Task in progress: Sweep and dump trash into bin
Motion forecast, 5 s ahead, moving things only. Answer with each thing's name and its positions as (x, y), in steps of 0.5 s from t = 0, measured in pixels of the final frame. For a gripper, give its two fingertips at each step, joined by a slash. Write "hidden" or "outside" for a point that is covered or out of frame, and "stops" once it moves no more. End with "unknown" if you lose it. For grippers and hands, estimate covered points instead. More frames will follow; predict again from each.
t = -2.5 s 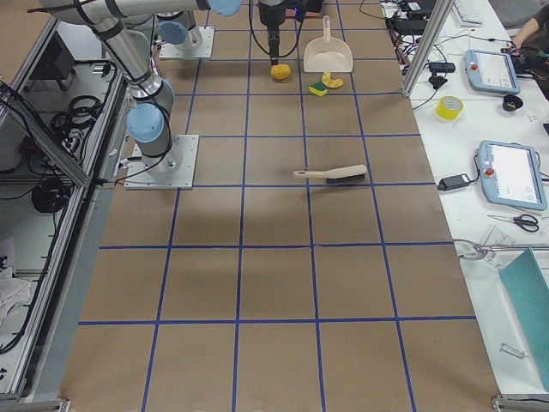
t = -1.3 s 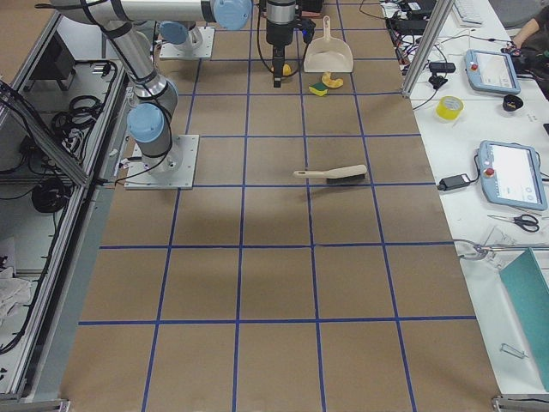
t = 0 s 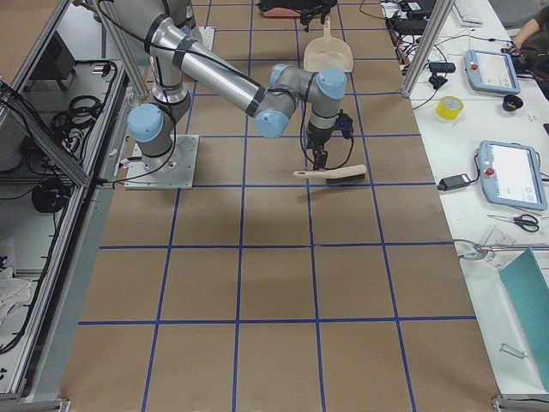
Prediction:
beige hand brush: (335, 174) (335, 174) (335, 174) (335, 174) (335, 174) (335, 173) (336, 163) (335, 150) (325, 128) (315, 107) (311, 91)
robot's left gripper: (321, 25)/(307, 32) (331, 27)/(313, 29) (335, 32)/(317, 32) (334, 32)/(317, 33) (332, 33)/(320, 34) stops
robot's right gripper: (310, 149)/(315, 169) (308, 163)/(313, 182) (304, 168)/(308, 185) (304, 171)/(307, 184) (304, 172)/(307, 183) (305, 174)/(307, 180) (307, 171)/(308, 176) (308, 143)/(308, 148) (300, 113)/(299, 117) (289, 91)/(288, 95) (283, 82)/(281, 86)

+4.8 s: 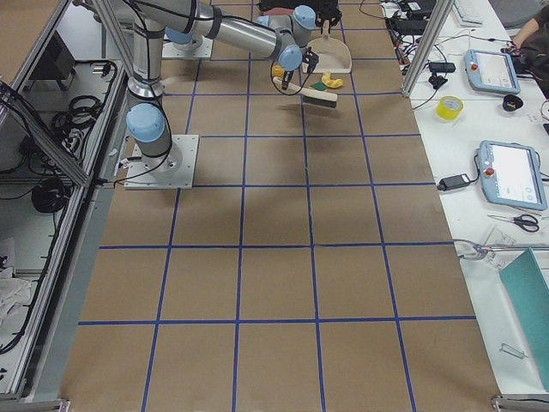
beige hand brush: (310, 94) (313, 87) (317, 80) (322, 69) (326, 59) (319, 53) (311, 47) (314, 49) (316, 54) (298, 61) (281, 68)
beige dustpan: (327, 52) (327, 52) (327, 52) (327, 52) (327, 52) (326, 52) (326, 52) (325, 49) (321, 46) (304, 46) (286, 45)
green and yellow sponge: (318, 88) hidden hidden hidden hidden hidden hidden hidden (320, 47) (302, 48) (284, 48)
curved yellow croissant piece: (332, 82) (334, 80) (336, 78) (342, 74) (348, 69) (346, 66) (344, 63) (343, 60) (340, 57) (321, 57) (301, 58)
robot's left gripper: (328, 34)/(322, 34) (328, 33)/(322, 34) (328, 33)/(322, 33) (328, 33)/(322, 33) (328, 33)/(322, 33) (328, 33)/(322, 33) (328, 32)/(322, 32) (328, 31)/(322, 31) (325, 25)/(319, 25) (305, 22)/(299, 23) (282, 22)/(276, 22)
robot's right gripper: (286, 85)/(284, 89) (282, 80)/(280, 84) (292, 72)/(291, 76) (304, 64)/(303, 68) (303, 54)/(302, 58) (294, 44)/(293, 48) (287, 37)/(285, 41) (291, 39)/(289, 43) (290, 43)/(288, 46) (273, 48)/(272, 51) (250, 58)/(249, 62)

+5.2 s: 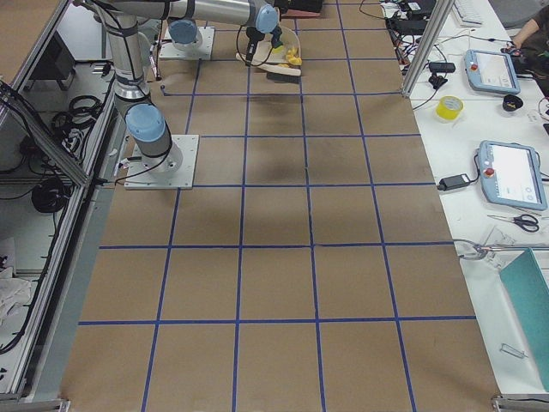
beige hand brush: (274, 70) (275, 69) (276, 68) (278, 67) (279, 59) (280, 57) (280, 58) (283, 59) (297, 66) (315, 90) (332, 114)
round yellow-orange lump: (280, 71) (280, 68) (280, 64) (280, 60) (280, 51) (280, 49) (280, 50) (281, 50) (285, 50) hidden hidden
robot's left gripper: (280, 22)/(274, 22) (282, 24)/(275, 25) (282, 29)/(276, 29) (282, 30)/(276, 30) (282, 30)/(276, 30) (283, 29)/(276, 29) (283, 29)/(277, 30) (284, 31)/(278, 31) (291, 27)/(284, 28) outside outside
robot's right gripper: (248, 62)/(247, 66) (248, 65)/(247, 68) (250, 66)/(249, 70) (253, 63)/(252, 67) (257, 51)/(256, 55) (257, 51)/(256, 54) (255, 51)/(254, 55) (257, 54)/(256, 57) (272, 58)/(271, 62) (297, 80)/(297, 85) (313, 112)/(313, 117)

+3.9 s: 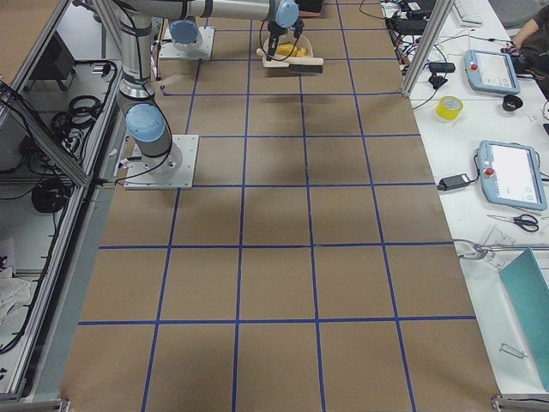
beige hand brush: (295, 63) (313, 87) (330, 111) (347, 136) (345, 149) (341, 161) (337, 170) (335, 171) (333, 172) stops
robot's left gripper: (289, 29)/(283, 29) (299, 1)/(293, 2) outside outside outside outside outside outside outside stops
robot's right gripper: (269, 57)/(269, 61) (294, 76)/(294, 81) (311, 108)/(311, 113) (319, 135)/(320, 140) (311, 156)/(311, 162) (308, 164)/(308, 169) (307, 167)/(308, 172) (307, 167)/(307, 173) (307, 163)/(309, 176) (311, 156)/(313, 175) (318, 129)/(321, 146)

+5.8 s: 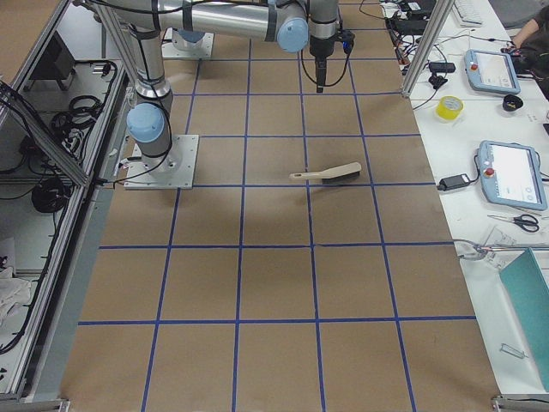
beige dustpan: hidden hidden (329, 24) (327, 40) (325, 50) stops
robot's left gripper: outside outside (327, 10)/(321, 11) (329, 31)/(322, 31) (329, 34)/(323, 34) (330, 33)/(324, 33) (333, 30)/(321, 31) (332, 13)/(314, 16) outside outside outside
robot's right gripper: (319, 78)/(319, 92) (318, 69)/(319, 84) (316, 66)/(316, 81) (312, 58)/(312, 75) (310, 56)/(310, 73) stops

